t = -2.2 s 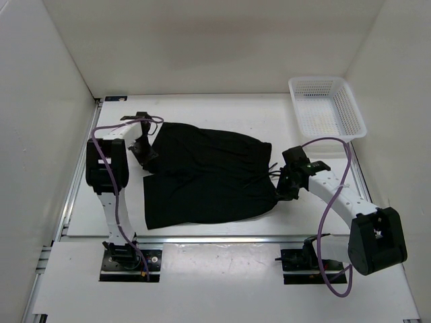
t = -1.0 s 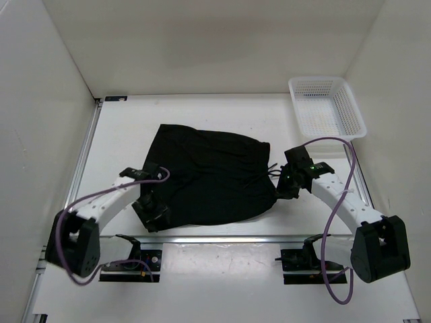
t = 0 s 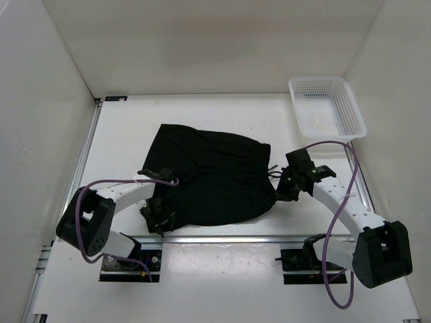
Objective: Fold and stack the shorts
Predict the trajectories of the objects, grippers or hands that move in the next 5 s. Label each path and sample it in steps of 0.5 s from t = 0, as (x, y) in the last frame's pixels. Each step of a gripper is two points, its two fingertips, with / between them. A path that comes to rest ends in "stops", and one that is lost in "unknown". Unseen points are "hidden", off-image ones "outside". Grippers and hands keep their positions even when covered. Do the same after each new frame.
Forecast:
black shorts: (204, 178) (204, 178) (204, 178) (205, 177) (209, 168) (205, 157) (205, 154) (205, 153) (207, 153) (211, 153) (212, 154)
robot's left gripper: (163, 236)/(171, 230) (162, 227)/(170, 220) (166, 228)/(168, 226) (164, 223)/(164, 223) (163, 186)/(163, 186) (153, 137)/(153, 137) (160, 117)/(161, 117) (153, 118)/(170, 109) (145, 148)/(163, 140) (147, 162)/(165, 155) (160, 165)/(161, 165)
robot's right gripper: (274, 197)/(274, 198) (274, 198)/(274, 198) (274, 197)/(274, 197) (274, 197)/(275, 198) (277, 192)/(277, 192) (270, 174)/(270, 174) (265, 151)/(268, 153) (261, 139)/(262, 140) (259, 145)/(260, 145) (261, 144)/(273, 147) (271, 158)/(285, 163)

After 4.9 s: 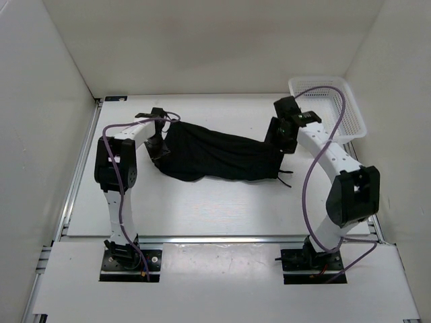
black shorts: (213, 154) (206, 155) (205, 155) (207, 155) (211, 171) (212, 178) (214, 178) (213, 179) (205, 180) (197, 181) (189, 184)
robot's left gripper: (160, 166)/(162, 164) (145, 167)/(157, 162) (144, 172)/(159, 165) (154, 168)/(154, 168) (154, 185)/(154, 185) (151, 187)/(162, 182) (144, 181)/(149, 177) (163, 183)/(163, 183) (164, 182)/(164, 182) (165, 182)/(165, 182) (156, 183)/(157, 182)
robot's right gripper: (268, 147)/(282, 152) (267, 164)/(286, 172) (263, 166)/(276, 179) (265, 171)/(266, 173) (273, 183)/(275, 185) (273, 188)/(287, 200) (278, 187)/(278, 187) (276, 166)/(278, 167) (223, 155)/(225, 154) (196, 161)/(198, 160) (169, 179)/(188, 170)

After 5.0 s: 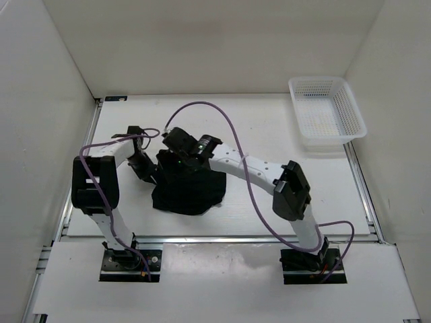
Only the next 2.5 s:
robot's left gripper: (156, 183)/(157, 182) (146, 167)/(159, 161) (167, 182)/(167, 182) (162, 177)/(162, 177) (162, 173)/(162, 173) (147, 173)/(158, 168)
robot's right gripper: (169, 179)/(188, 170) (226, 171)/(246, 171) (218, 179)/(237, 181) (217, 187)/(217, 187) (221, 179)/(221, 179) (226, 167)/(248, 168)

